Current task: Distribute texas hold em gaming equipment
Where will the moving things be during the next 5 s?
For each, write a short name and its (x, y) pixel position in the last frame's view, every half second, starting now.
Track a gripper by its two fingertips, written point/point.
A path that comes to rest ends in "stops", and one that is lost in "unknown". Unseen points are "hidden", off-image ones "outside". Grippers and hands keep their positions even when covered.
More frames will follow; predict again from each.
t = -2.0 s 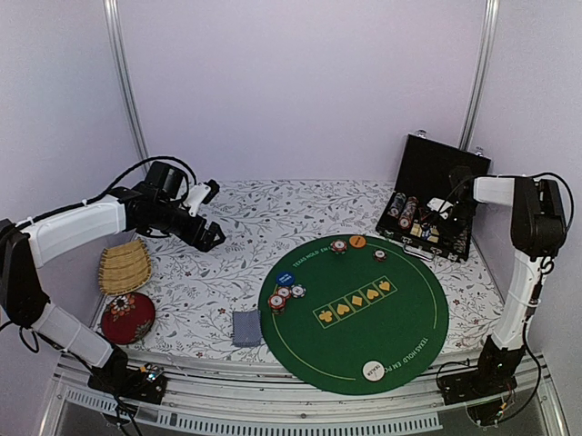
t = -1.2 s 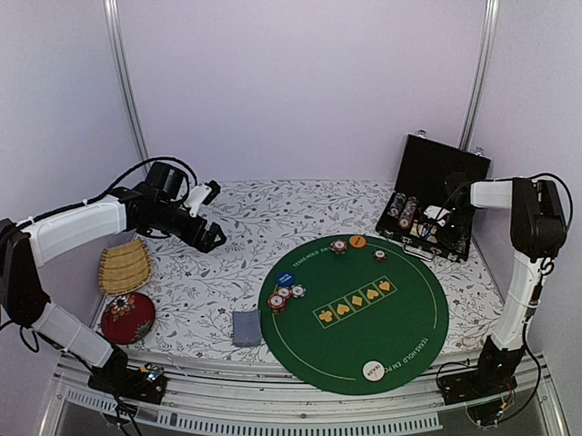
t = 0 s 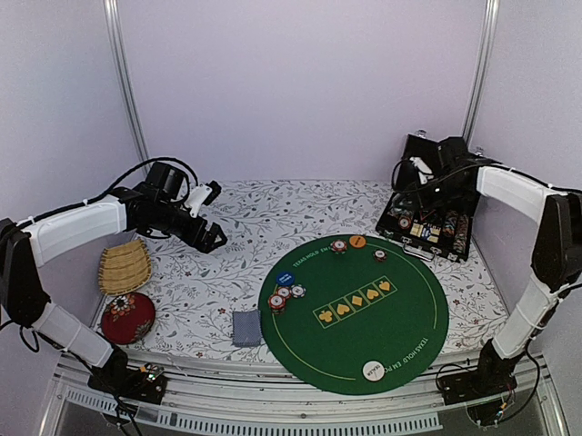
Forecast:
dark green and white poker chip stack: (397, 209) (352, 256) (351, 259) (351, 258) stops
robot's right gripper: (396, 205)/(401, 204) (351, 253)/(356, 254) (350, 258)/(355, 260) (351, 253)/(358, 256) (354, 250)/(363, 252) (352, 244)/(366, 243) (345, 256)/(362, 246) (345, 259)/(361, 248) (347, 257)/(356, 251) (341, 261)/(360, 247) (329, 240)/(350, 223)

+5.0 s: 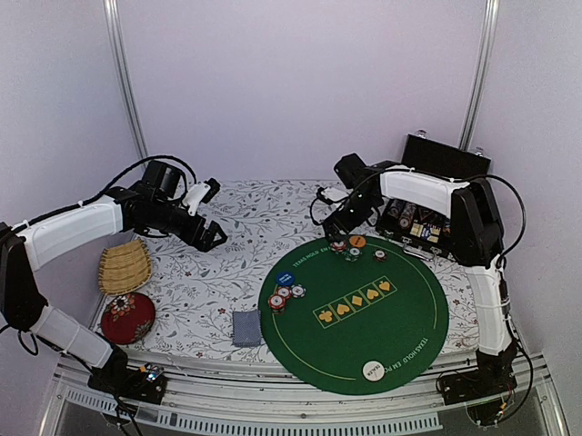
robot's left gripper: (201, 224)/(225, 240) (201, 224)/(225, 240) (201, 224)/(225, 240) (201, 224)/(225, 240) (193, 211)/(220, 226) (211, 269)/(249, 275) (224, 308)/(263, 316) (230, 318)/(269, 326) (221, 327)/(258, 335) (223, 330)/(253, 338) (228, 327)/(257, 340)
robot's right gripper: (328, 240)/(350, 223) (330, 253)/(343, 242) (332, 252)/(340, 244) (322, 252)/(341, 232) (322, 152)/(351, 132) (326, 180)/(355, 170) (334, 205)/(362, 195) (338, 212)/(365, 200) stops

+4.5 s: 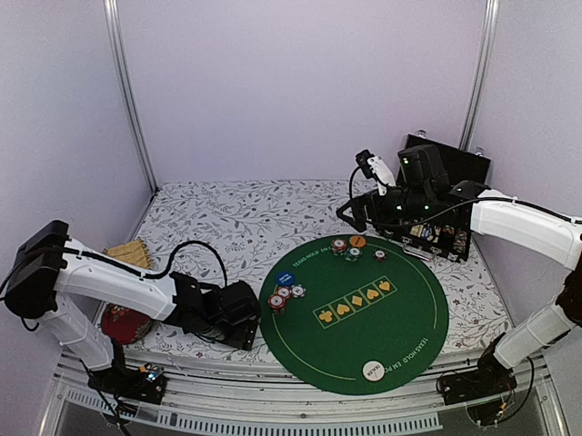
deck of blue-backed cards: hidden hidden (249, 321) (255, 297) (261, 274) (264, 275) (264, 275) (261, 273) (261, 276) stops
blue-backed playing card: hidden hidden (249, 320) (255, 296) (261, 273) (264, 274) (264, 274) (261, 272) (261, 274) stops
robot's left gripper: (223, 330)/(253, 338) (227, 327)/(257, 340) (233, 328)/(252, 339) (233, 314)/(250, 328) (243, 273)/(258, 292) (246, 273)/(260, 293) (245, 270)/(260, 293) (242, 262)/(263, 294) (249, 267)/(264, 295) stops
robot's right gripper: (337, 213)/(364, 201) (337, 216)/(364, 203) (337, 212)/(364, 199) (328, 212)/(352, 204) (290, 240)/(302, 244) (271, 266)/(277, 272) (268, 270)/(268, 271) stops

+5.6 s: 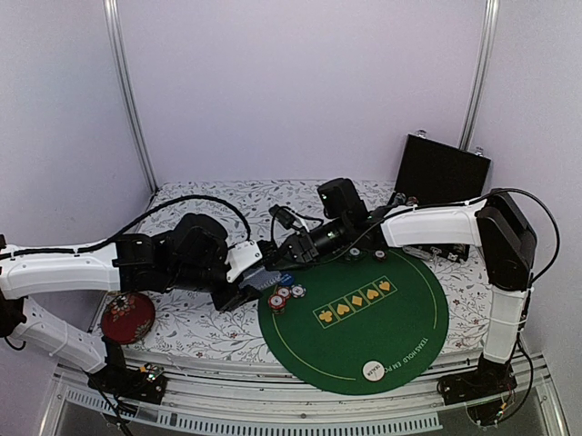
deck of blue-backed cards: (260, 278) (261, 276) (261, 275) (261, 273) (261, 273) (261, 271) (260, 271) (260, 270) (266, 256) (272, 238) (272, 234)
blue-backed playing card: (260, 277) (261, 275) (263, 274) (265, 272) (266, 271) (268, 265) (273, 252) (301, 207) (355, 194) (368, 200) (367, 211)
blue-backed playing card: hidden hidden hidden hidden hidden hidden (260, 270) (260, 269) (266, 255) (272, 238) (272, 233)
robot's left gripper: (251, 272)/(260, 294) (251, 271)/(261, 292) (250, 269)/(260, 290) (250, 269)/(259, 289) (249, 269)/(259, 288) (248, 268)/(258, 288) (247, 269)/(258, 288) (247, 269)/(257, 288) (255, 256)/(264, 276) (264, 240)/(272, 258) (263, 236)/(272, 254)
robot's right gripper: (267, 269)/(268, 270) (263, 266)/(267, 269) (269, 266)/(273, 267) (272, 264)/(276, 264) (276, 262)/(278, 262) (279, 258)/(279, 258) (283, 248)/(283, 248) (315, 207)/(315, 207) (371, 195)/(372, 195) (383, 202)/(383, 202) (384, 207)/(384, 207)

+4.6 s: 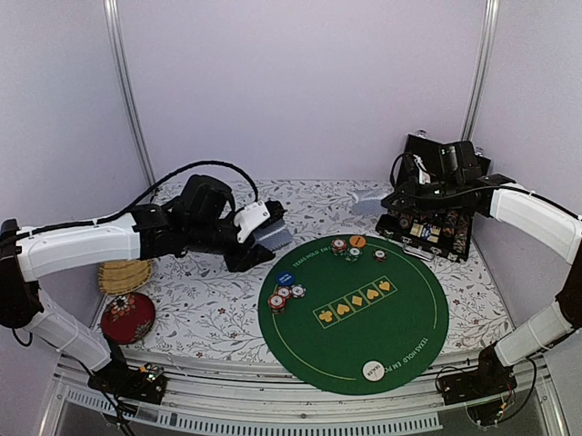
blue-backed playing card: (369, 202) (366, 214) (363, 226) (386, 240) (411, 260) (396, 229) (368, 204) (341, 219) (341, 223) (340, 231) (338, 240)
robot's right gripper: (383, 203)/(384, 204) (384, 208)/(384, 208) (378, 225)/(378, 225) (398, 240)/(398, 240) (421, 266)/(421, 266) (405, 234)/(405, 235) (377, 206)/(377, 207) (352, 220)/(352, 220) (349, 226)/(349, 226) (349, 232)/(350, 232) (352, 216)/(353, 216)

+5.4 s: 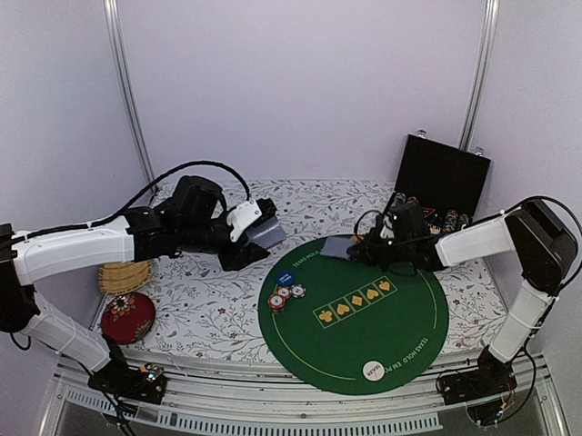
blue-backed playing card: (337, 248) (337, 264) stops
blue-backed playing card: (266, 233) (265, 232) (265, 232) (264, 231) (263, 230) (263, 233) (261, 232) (262, 227) (269, 216) (292, 215) (326, 244)
robot's right gripper: (349, 249)/(349, 250) (345, 271)/(345, 271) (347, 276)/(347, 277) (343, 264)/(347, 278) (340, 240)/(358, 267) (297, 205)/(316, 205) (263, 231)/(280, 225) (270, 225)/(279, 222) (281, 215)/(282, 215) (300, 192)/(300, 192) (336, 271)/(336, 271)

